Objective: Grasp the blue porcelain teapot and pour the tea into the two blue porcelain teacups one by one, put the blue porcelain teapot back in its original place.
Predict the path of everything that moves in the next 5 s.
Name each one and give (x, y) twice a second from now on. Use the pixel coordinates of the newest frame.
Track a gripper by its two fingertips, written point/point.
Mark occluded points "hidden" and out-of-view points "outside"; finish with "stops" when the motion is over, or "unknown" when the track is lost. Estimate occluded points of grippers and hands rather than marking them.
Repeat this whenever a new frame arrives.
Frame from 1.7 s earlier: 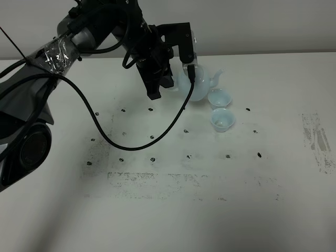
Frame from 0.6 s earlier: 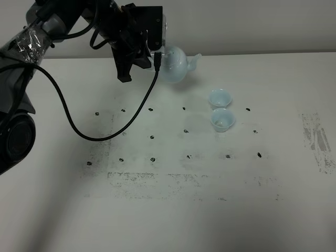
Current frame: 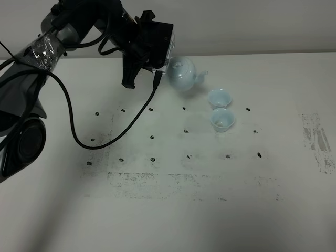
pale blue porcelain teapot: (182, 74) (182, 75) (178, 77) (175, 74) (184, 67) (195, 63) (198, 68) (195, 70) (192, 72) stops
black robot gripper: (160, 71)/(160, 66) (160, 72)/(161, 67) (156, 74)/(157, 69) (155, 70)/(156, 66) (164, 63)/(165, 59) (175, 61)/(175, 57) (177, 65)/(178, 60) (175, 66)/(176, 61) (173, 66)/(174, 61) (171, 64)/(172, 60) (173, 62)/(175, 58)

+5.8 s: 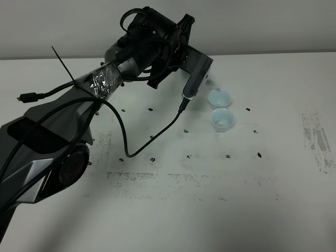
black robot gripper: (180, 59)/(182, 55) (181, 57)/(183, 53) (184, 56)/(186, 52) (185, 55)/(187, 51) (184, 54)/(186, 51) (184, 54)/(186, 50) (185, 52)/(187, 49) (186, 51)/(188, 47) (186, 50)/(188, 47) (186, 50)/(188, 46) (184, 57)/(185, 53)

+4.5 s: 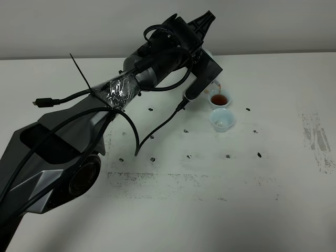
pale blue porcelain teapot: (198, 65) (201, 66) (187, 68) (183, 71) (192, 74) (201, 78) (195, 84) (195, 85) (197, 86) (200, 86) (200, 88)
black robot gripper: (186, 50)/(188, 46) (184, 57)/(186, 52) (168, 67)/(168, 63) (163, 74)/(162, 69) (172, 74)/(172, 70) (181, 75)/(181, 70) (176, 76)/(178, 71) (177, 74)/(179, 70) (182, 72)/(184, 68) (187, 71)/(189, 67) (188, 71)/(190, 67)

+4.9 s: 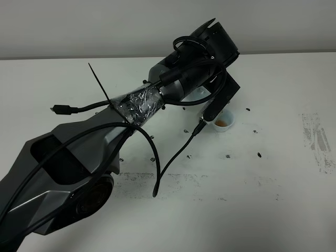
pale blue porcelain teapot: (200, 88) (200, 88) (202, 90) (202, 90) (202, 90) (201, 90) (201, 90) (201, 90) (205, 90) (206, 91) (199, 96)
black robot gripper: (187, 71)/(190, 67) (188, 71)/(191, 67) (192, 73)/(194, 69) (192, 73)/(194, 69) (192, 73)/(194, 69) (192, 73)/(194, 68) (192, 72)/(194, 68) (192, 72)/(194, 68) (192, 75)/(194, 71) (190, 80)/(191, 75) (182, 90)/(183, 86)

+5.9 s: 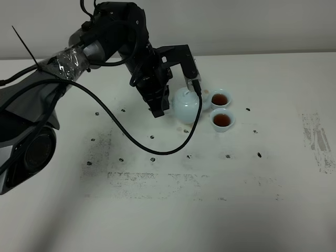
pale blue porcelain teapot: (188, 106) (192, 81) (180, 80) (173, 83) (171, 84) (168, 81) (159, 87) (144, 104) (111, 132) (100, 135) (101, 137)
black robot gripper: (170, 109)/(169, 104) (172, 89)/(171, 84) (158, 89)/(156, 85) (149, 93)/(147, 88) (147, 95)/(145, 90) (145, 94)/(142, 89) (136, 101)/(133, 96) (120, 117)/(117, 112) (86, 149)/(84, 143) (79, 152)/(77, 147) (87, 158)/(84, 154)

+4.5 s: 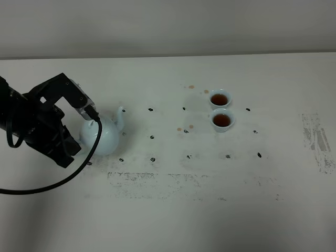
pale blue porcelain teapot: (100, 135) (102, 137) (108, 142) (114, 148) (116, 148) (116, 148) (117, 148) (118, 149) stops
black robot gripper: (79, 152)/(77, 147) (87, 158)/(84, 155) (94, 162)/(91, 159) (100, 167)/(97, 163) (101, 167)/(98, 164) (102, 167)/(99, 164) (103, 168)/(96, 163) (103, 169)/(93, 163) (104, 168)/(90, 160) (102, 158)/(87, 151) (101, 151)/(85, 145)

